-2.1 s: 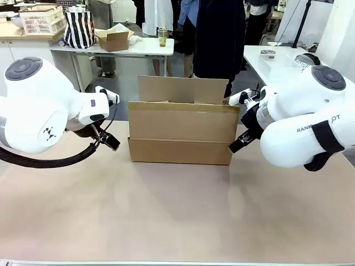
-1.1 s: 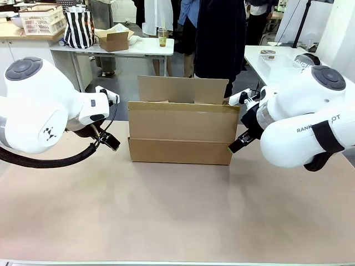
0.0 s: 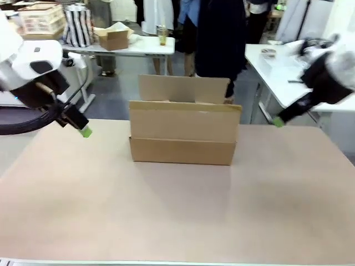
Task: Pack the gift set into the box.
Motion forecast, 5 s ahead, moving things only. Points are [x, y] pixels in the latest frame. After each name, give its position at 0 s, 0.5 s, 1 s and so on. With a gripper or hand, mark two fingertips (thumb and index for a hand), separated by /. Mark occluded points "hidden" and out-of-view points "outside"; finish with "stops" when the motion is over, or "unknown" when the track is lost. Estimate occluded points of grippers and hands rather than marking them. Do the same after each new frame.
hand on the left: [233, 101]/[230, 105] [232, 101]/[229, 105] [232, 101]/[229, 105] [235, 98]/[232, 102] [242, 93]/[239, 97] [248, 88]/[245, 92] [255, 83]/[252, 87] [261, 78]/[258, 82] [268, 73]/[265, 76] [274, 68]/[271, 71] [281, 60]/[280, 64]
robot's left gripper: [86, 132]/[65, 122] [85, 132]/[64, 122] [64, 109]/[67, 111] [53, 78]/[71, 96] [43, 80]/[64, 98] [52, 53]/[67, 83] [154, 27]/[133, 50] [169, 44]/[142, 57] [169, 44]/[142, 57] [169, 54]/[141, 61] [186, 81]/[159, 82]
robot's right gripper: [300, 109]/[277, 120] [304, 108]/[280, 118] [298, 117]/[290, 100] [301, 100]/[308, 64] [304, 103]/[310, 68] stops

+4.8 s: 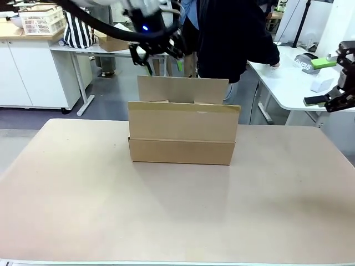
small white box: [322, 84] [322, 84] [322, 84] [322, 84] [306, 81] [296, 51] [289, 42] [279, 60] [277, 63] [275, 67] [273, 69]
hand on the left: [278, 65]/[275, 68] [286, 52]/[286, 58] [310, 62]/[311, 69] [316, 83]/[323, 81] [300, 80]/[305, 82] [290, 49]/[290, 59] [282, 40]/[286, 50] [280, 60]/[284, 65] [280, 62]/[284, 66] [281, 63]/[284, 67] [283, 64]/[285, 69]
robot's left gripper: [180, 70]/[152, 74] [195, 89]/[168, 87] [196, 99]/[171, 96] [197, 100]/[172, 96] [185, 108]/[161, 102] [179, 122]/[156, 116] [176, 126]/[154, 120] [168, 125]/[146, 117] [162, 120]/[141, 113] [160, 113]/[139, 105] [153, 104]/[131, 96]

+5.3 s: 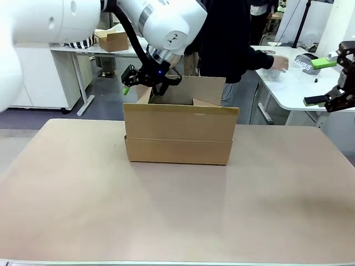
grey zippered pouch: [307, 63] [307, 63] [307, 63] [307, 63] [304, 56] hidden hidden hidden [279, 60] stops
hand on the left: [287, 63]/[287, 70] [237, 100]/[232, 106] [235, 101]/[231, 106] [224, 100]/[221, 104] [227, 101]/[224, 106] [230, 102]/[226, 106] [230, 102]/[227, 106] [231, 102]/[227, 106] [231, 102]/[227, 106] [252, 81]/[248, 86] outside
hand on the right: outside outside [270, 39]/[275, 37] [300, 56]/[311, 52] [298, 50]/[306, 46] outside outside outside [265, 48]/[272, 47] outside outside
robot's left gripper: [148, 101]/[125, 94] [138, 100]/[113, 96] [130, 101]/[104, 101] [123, 107]/[100, 112] [125, 108]/[103, 114] stops
robot's right gripper: [305, 102]/[310, 67] [305, 102]/[311, 67] [305, 102]/[311, 67] [305, 102]/[311, 67] [305, 102]/[311, 67] [285, 75]/[276, 45] [224, 63]/[199, 47] [224, 63]/[199, 47] [220, 67]/[193, 55] [215, 80]/[188, 74] [203, 103]/[177, 105]

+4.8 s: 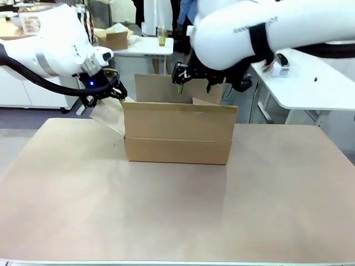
robot's right gripper: [208, 92]/[181, 91] [204, 100]/[178, 102] [211, 107]/[186, 110] [209, 112]/[185, 114] [210, 116]/[187, 119] [216, 112]/[194, 118] [219, 106]/[197, 114] [224, 102]/[201, 110] [238, 97]/[216, 108] [249, 95]/[225, 105] [247, 97]/[224, 107]

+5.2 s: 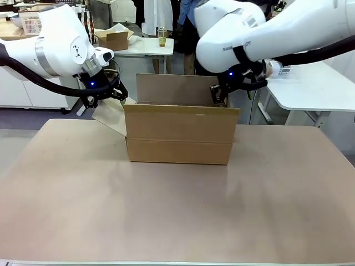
brown cardboard box: [180, 123] [185, 125] stops
white plastic basket: [281, 65] hidden hidden [255, 63] [241, 68] [226, 72] [214, 68] [199, 49] [190, 68] [185, 92] [184, 102]
grey zippered pouch: [279, 62] hidden hidden [258, 60] [248, 64] [230, 69] [215, 64] [202, 40] [193, 58] [187, 89] [187, 109]
small white box: [272, 69] hidden hidden [245, 63] [234, 66] [212, 70] [196, 64] [181, 45] [171, 64] [167, 88] [168, 98]
hand on the left: [271, 69]/[268, 76] outside outside [254, 64]/[250, 70] [230, 65]/[227, 72] [204, 68]/[201, 75] [183, 61]/[181, 69] [160, 35]/[157, 44] [148, 53]/[143, 60] [145, 83]/[139, 89] [148, 109]/[142, 113]
hand on the right: outside outside outside [255, 51]/[260, 52] [254, 55]/[259, 56] [245, 60]/[250, 62] [239, 58]/[245, 61] [233, 35]/[240, 42] [226, 54]/[234, 60] [221, 84]/[230, 88] [219, 108]/[227, 112]
robot's right gripper: [250, 99]/[226, 108] [260, 107]/[238, 109] [258, 118]/[241, 113] [254, 127]/[244, 119] stops

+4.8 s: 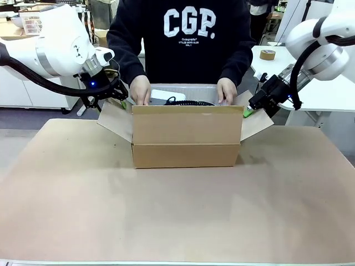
hand on the left: [148, 103]/[141, 107] [150, 119]/[143, 123] [151, 104]/[144, 111] [152, 90]/[144, 98] [153, 78]/[145, 89] outside outside outside outside outside outside
hand on the right: [220, 101]/[229, 105] [216, 119]/[224, 123] [217, 105]/[222, 110] [217, 90]/[220, 97] [217, 79]/[219, 86] outside [225, 102]/[228, 106] outside outside outside outside
robot's left gripper: [125, 108]/[102, 113] [125, 108]/[102, 113] [125, 108]/[102, 113] [125, 108]/[102, 113] [125, 108]/[102, 113] [125, 108]/[102, 113] [125, 108]/[102, 113] [125, 108]/[102, 113] [125, 108]/[102, 113] [123, 103]/[101, 108] [78, 65]/[59, 80]
robot's right gripper: [255, 125]/[244, 117] [255, 125]/[244, 117] [255, 125]/[244, 117] [255, 125]/[244, 117] [255, 125]/[244, 117] [255, 125]/[244, 117] [255, 125]/[244, 117] [255, 125]/[244, 117] [255, 125]/[244, 117] [257, 121]/[247, 113] [312, 85]/[317, 64]

